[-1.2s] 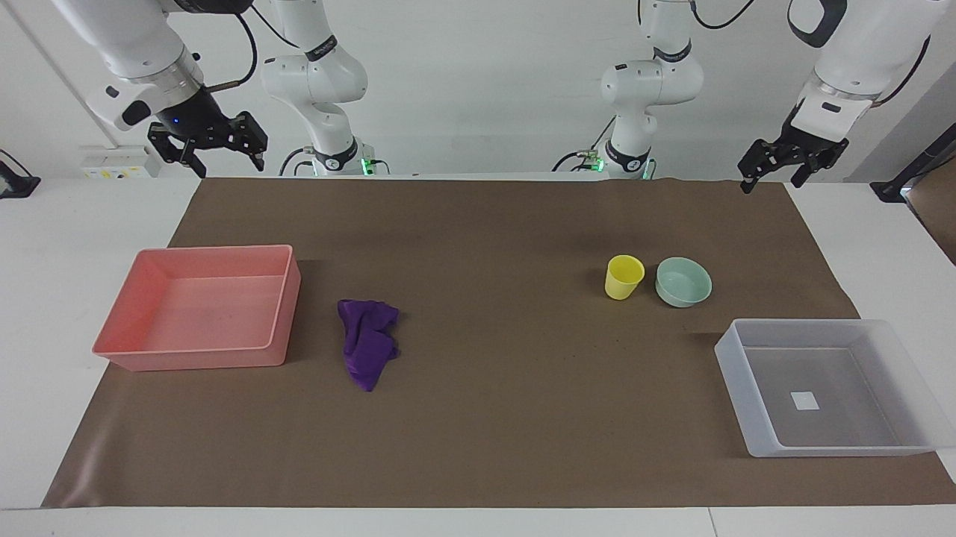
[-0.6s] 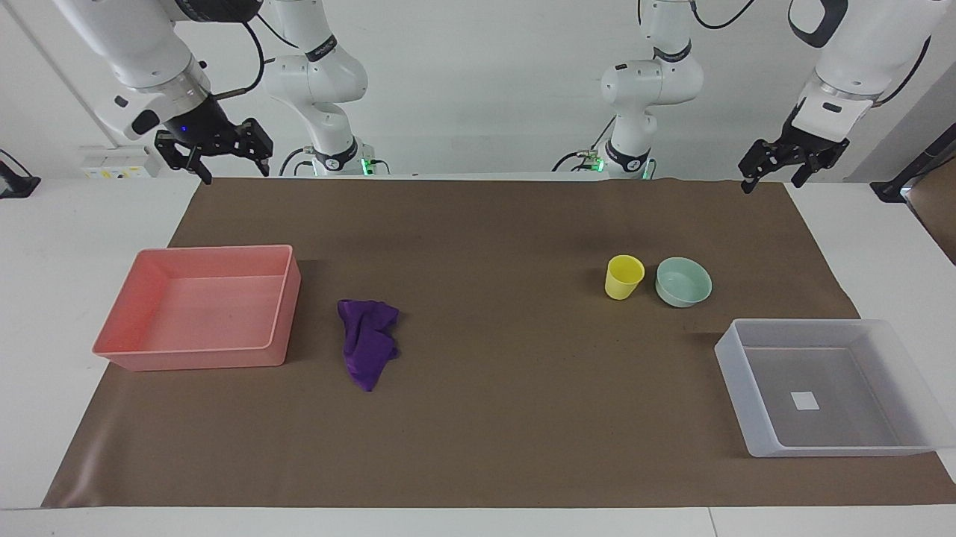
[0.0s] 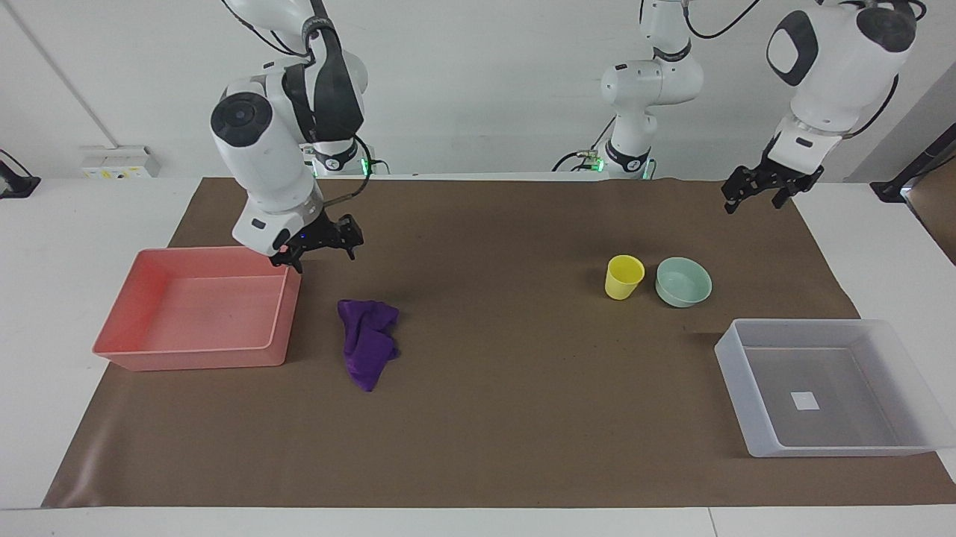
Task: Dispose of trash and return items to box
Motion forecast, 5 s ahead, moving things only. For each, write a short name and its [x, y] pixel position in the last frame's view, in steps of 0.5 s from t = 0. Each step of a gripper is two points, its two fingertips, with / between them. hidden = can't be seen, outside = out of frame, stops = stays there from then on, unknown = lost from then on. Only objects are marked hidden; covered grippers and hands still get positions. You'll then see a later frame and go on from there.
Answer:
purple cloth: [367, 340] [367, 340] [368, 341] [348, 317] [284, 260] [238, 263] [207, 280] [218, 293] [224, 295] stops
pale green bowl: [683, 282] [683, 282] [683, 282] [681, 279] [703, 251] [762, 306] [810, 370] [798, 386] stops
robot's left gripper: [734, 208]/[779, 203] [700, 245]/[738, 240] [688, 276]/[712, 272] [699, 279]/[701, 278] [719, 250]/[721, 250] [793, 278]/[794, 278] [829, 363]/[830, 362] [809, 379]/[821, 373] [779, 325]/[815, 314] [647, 278]/[684, 269] [628, 267]/[662, 257]
robot's right gripper: [300, 268]/[348, 255] [332, 312]/[375, 302] [359, 329]/[375, 325] [343, 298]/[347, 297] [279, 233]/[284, 232] [190, 222]/[194, 221] [200, 263]/[204, 263] [204, 282]/[216, 282] [195, 265]/[242, 261] [220, 225]/[271, 220] [203, 184]/[256, 180]

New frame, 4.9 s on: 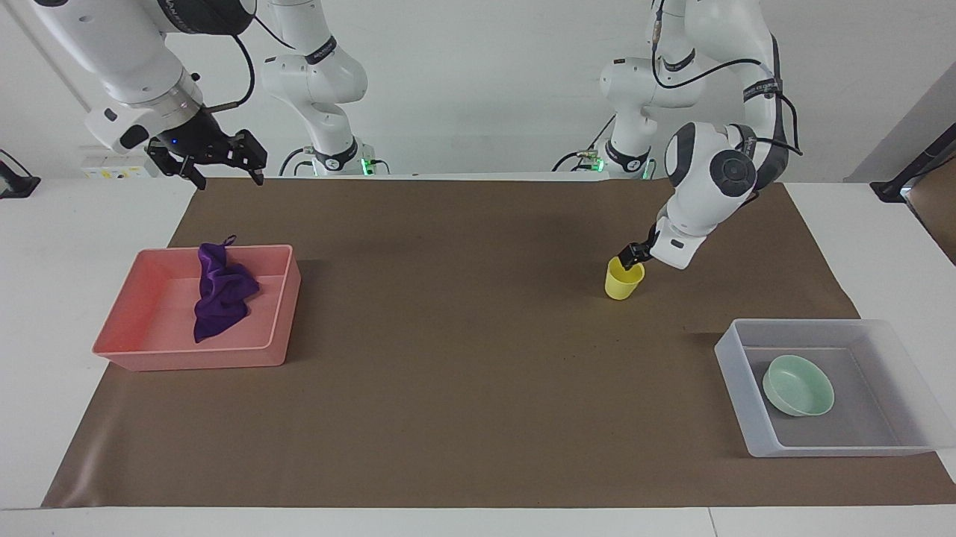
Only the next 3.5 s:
yellow cup: [624, 276] [625, 276] [639, 279] [748, 302] [799, 343] [801, 364] stops
robot's left gripper: [628, 268]/[663, 258] [633, 268]/[648, 263] [649, 270]/[650, 269] [761, 284]/[762, 283] [809, 329]/[810, 328] [810, 351]/[812, 347] [810, 323]/[829, 298] [748, 215]/[788, 206]

